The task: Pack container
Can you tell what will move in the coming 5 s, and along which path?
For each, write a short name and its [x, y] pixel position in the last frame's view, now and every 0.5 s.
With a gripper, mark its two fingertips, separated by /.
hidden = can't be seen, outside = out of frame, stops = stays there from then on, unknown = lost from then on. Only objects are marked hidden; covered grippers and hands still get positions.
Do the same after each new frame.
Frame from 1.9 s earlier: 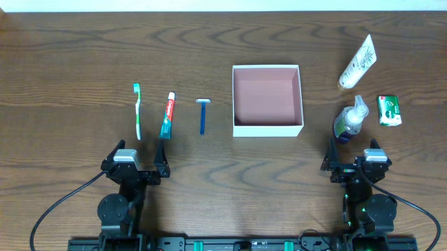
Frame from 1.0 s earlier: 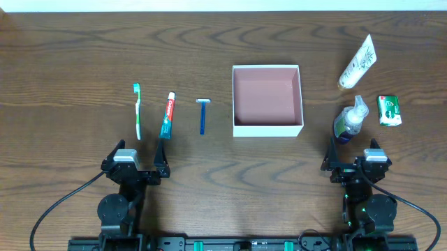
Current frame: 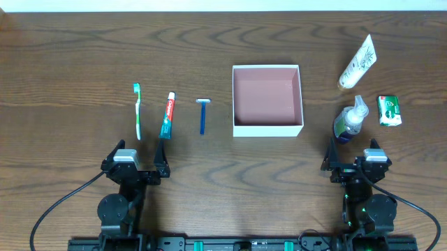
robot's left gripper: [124, 141]/[160, 142] [124, 141]/[160, 142] [124, 141]/[160, 142] [124, 142]/[160, 142] [144, 141]/[176, 147] [133, 131]/[171, 137] [136, 108]/[171, 112] [144, 112]/[176, 110] [153, 107]/[184, 107] [154, 113]/[184, 113] [154, 114]/[184, 114]

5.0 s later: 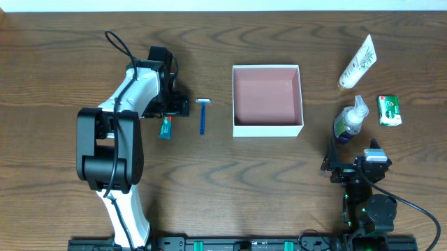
red and teal toothpaste tube: [168, 116] [168, 116] [168, 116] [169, 117] [169, 108] [191, 72] hidden [258, 87] hidden hidden hidden
robot's left gripper: [154, 114]/[184, 114] [154, 114]/[184, 114] [155, 117]/[185, 116] [167, 115]/[174, 115] [167, 109]/[169, 109] [189, 71]/[191, 71] [257, 68]/[260, 69] [261, 79]/[263, 79] [258, 87]/[260, 87] [254, 94]/[256, 94] [251, 95]/[253, 95]

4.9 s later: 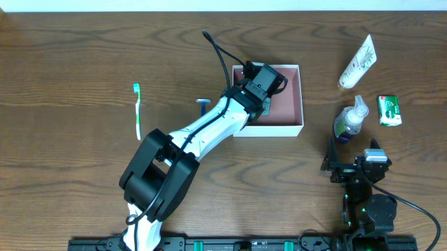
robot's left gripper: [252, 96]/[254, 96] [248, 98]/[250, 98] [248, 99]/[251, 99] [248, 99]/[252, 99] [248, 99]/[252, 99] [247, 98]/[252, 99] [248, 92]/[255, 93] [210, 79]/[221, 80] [188, 102]/[198, 102] [195, 109]/[206, 109] [198, 114]/[209, 114]

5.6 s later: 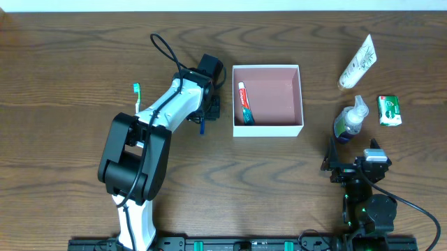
blue disposable razor: [203, 115] [203, 115] [203, 115] [202, 116] hidden hidden hidden hidden hidden [241, 103] [241, 103]
robot's left gripper: [199, 114]/[210, 114] [199, 113]/[210, 113] [198, 117]/[208, 117] [203, 117]/[204, 117] [205, 91]/[206, 91] [259, 72]/[260, 72] [258, 86]/[259, 87] [249, 89]/[251, 89] [245, 92]/[249, 92] [245, 92]/[248, 92] [231, 73]/[241, 74]

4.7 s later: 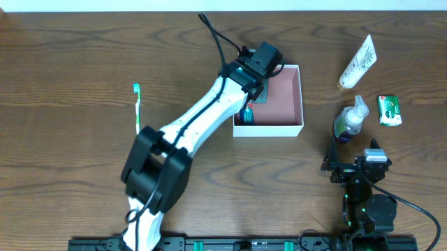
green and white toothbrush: [138, 111] [138, 111] [138, 111] [138, 111] [138, 111] [138, 111] [138, 111] [143, 107] [167, 82] [212, 86] [240, 89]
robot's left gripper: [246, 89]/[251, 89] [191, 75]/[202, 76] [131, 96]/[142, 93] [130, 105]/[141, 102] [130, 109]/[141, 107] [133, 114]/[144, 112] [136, 115]/[142, 114] [139, 118]/[140, 118] [170, 79]/[171, 79] [236, 84]/[237, 84] [244, 90]/[245, 90]

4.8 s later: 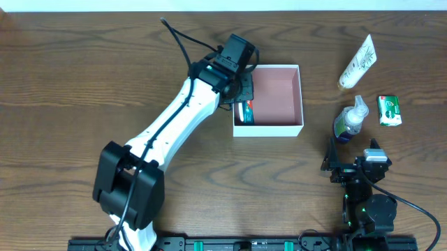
green and white toothbrush: [240, 88] [242, 91] [244, 94] [245, 98] [246, 101] [259, 105] [269, 108] stops
robot's left gripper: [240, 91]/[241, 91] [245, 92]/[246, 92] [246, 96]/[247, 96] [248, 102]/[249, 102] [245, 104]/[247, 104] [245, 103]/[248, 103] [249, 102]/[251, 102] [260, 102]/[263, 103] [274, 102]/[276, 103] [272, 97]/[274, 98] [270, 94]/[273, 95]

